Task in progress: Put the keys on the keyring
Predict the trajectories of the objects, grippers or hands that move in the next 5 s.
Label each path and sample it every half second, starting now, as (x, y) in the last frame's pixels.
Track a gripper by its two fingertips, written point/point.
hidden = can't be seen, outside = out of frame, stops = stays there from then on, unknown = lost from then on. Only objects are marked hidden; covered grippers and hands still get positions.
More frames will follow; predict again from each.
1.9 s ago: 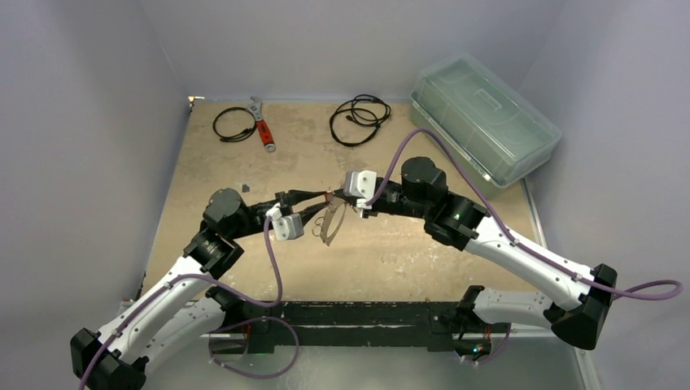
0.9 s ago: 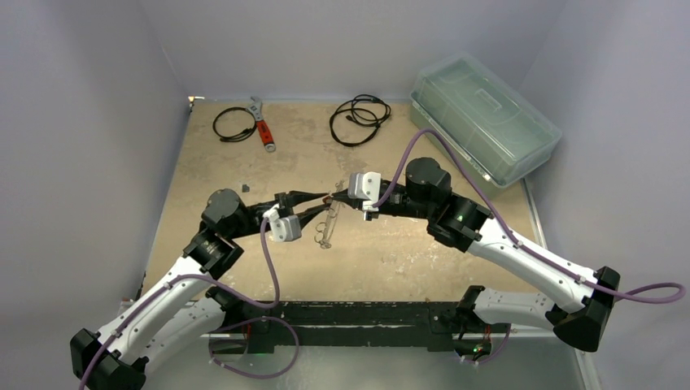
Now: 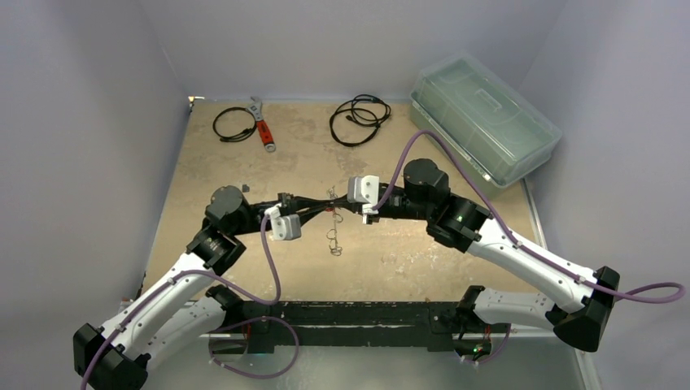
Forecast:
robot's right gripper: (332, 201)/(332, 201) (336, 203)/(339, 186) (334, 202)/(336, 189) (332, 206)/(332, 194) stops

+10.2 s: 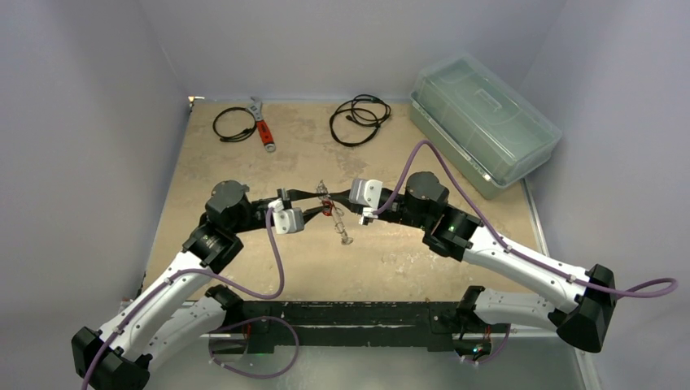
robot's right gripper: (329, 194)/(329, 194) (328, 198)/(328, 198) (329, 202)/(329, 200) (333, 195)/(338, 176) (330, 201)/(332, 188) (327, 204)/(329, 193) (327, 200)/(327, 200) (329, 199)/(329, 199) (334, 187)/(334, 187) stops

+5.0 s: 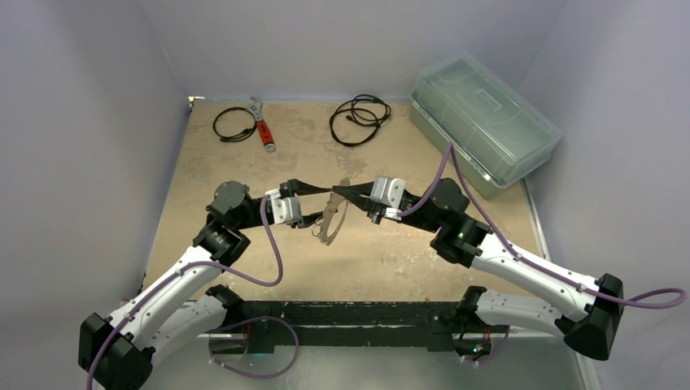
large metal keyring plate: (335, 212) (348, 218) (334, 220) (331, 206) (330, 196) (329, 193) (328, 202) (325, 203) stops
key with red tag: (332, 196) (334, 200) (333, 203) (329, 194) (328, 186) (327, 181) hidden (322, 233) stops
key with black tag: hidden hidden (321, 235) (340, 243) (348, 219) (352, 203) stops
robot's left gripper: (334, 190)/(337, 209) (336, 198)/(337, 206) (333, 199)/(335, 206) (327, 192)/(329, 199) (316, 181)/(319, 186) (334, 158)/(338, 163) (329, 211)/(330, 212) (327, 224)/(328, 225) (310, 209)/(320, 219) (254, 170)/(289, 176) (237, 171)/(275, 172)
robot's right gripper: (332, 187)/(332, 187) (331, 186)/(331, 186) (335, 184)/(335, 184) (339, 184)/(345, 171) (339, 181)/(350, 165) (350, 175)/(368, 158) (358, 168)/(382, 152) (354, 172)/(378, 155) (345, 167)/(370, 151) (322, 181)/(346, 166) (329, 196)/(350, 182)

